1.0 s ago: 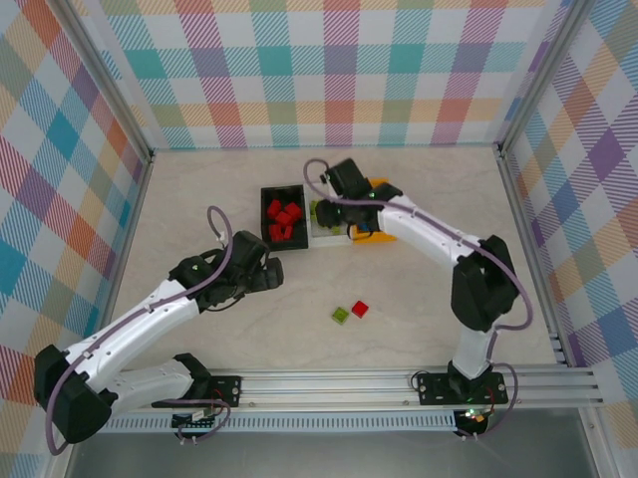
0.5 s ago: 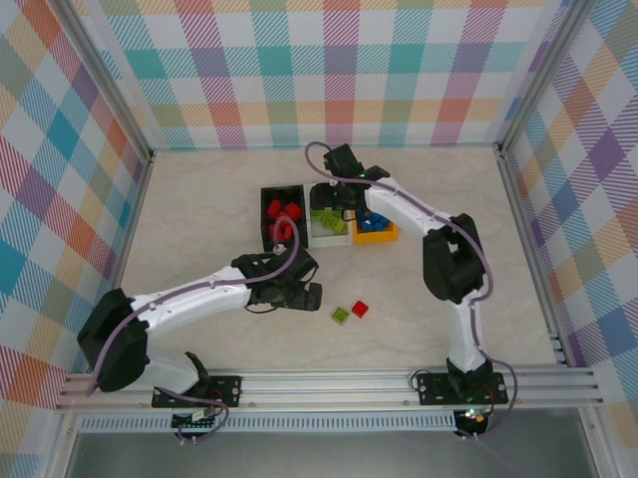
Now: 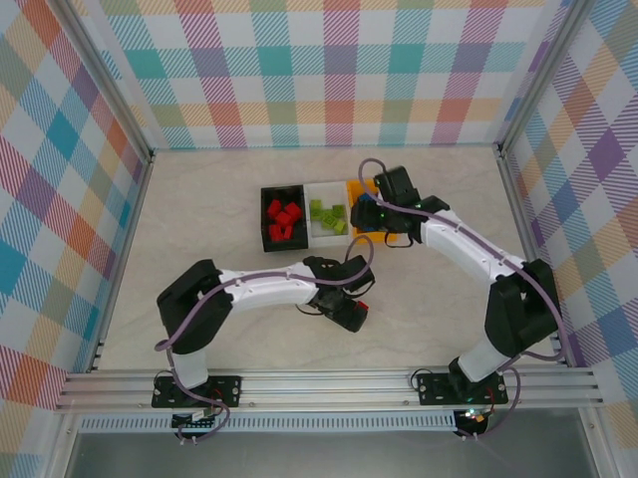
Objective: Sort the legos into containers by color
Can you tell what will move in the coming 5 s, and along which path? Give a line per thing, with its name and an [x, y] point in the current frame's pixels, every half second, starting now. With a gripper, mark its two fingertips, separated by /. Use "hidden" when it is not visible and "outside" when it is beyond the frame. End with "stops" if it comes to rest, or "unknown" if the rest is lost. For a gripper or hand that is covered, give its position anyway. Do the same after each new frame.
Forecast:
red lego brick: [360, 309] [360, 309] [360, 309] [360, 309] [360, 309] [360, 309] hidden hidden [285, 216] stops
robot's left gripper: [327, 305]/[353, 321] [335, 312]/[347, 320] [327, 277]/[337, 281] [323, 204]/[333, 204] [312, 203]/[347, 204] [259, 229]/[298, 223] [236, 255]/[274, 248] [221, 259]/[260, 250] [213, 267]/[252, 257] [192, 249]/[230, 235] [180, 238]/[214, 227]
robot's right gripper: [356, 216]/[379, 219] [365, 218]/[388, 221] [373, 223]/[397, 228] [377, 242]/[400, 246] [366, 263]/[388, 265] [346, 308]/[369, 302] [351, 316]/[362, 311] [306, 258]/[316, 254] [275, 204]/[289, 202] [290, 192]/[319, 189] [356, 215]/[391, 217]

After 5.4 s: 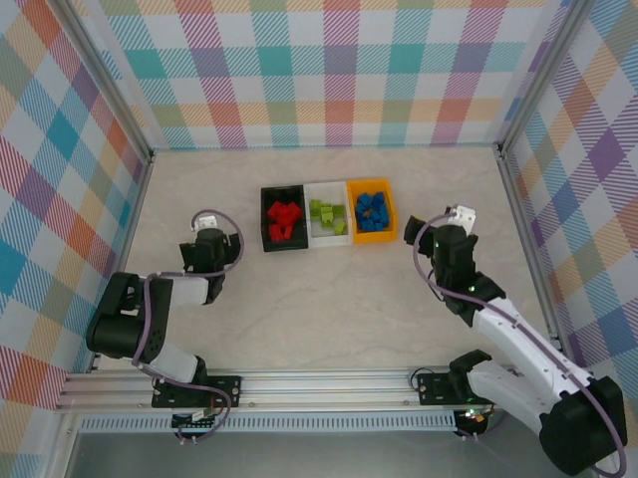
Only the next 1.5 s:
robot's right gripper: [418, 219]/[454, 229] [435, 232]/[471, 238] [427, 231]/[461, 234] [427, 230]/[461, 233]

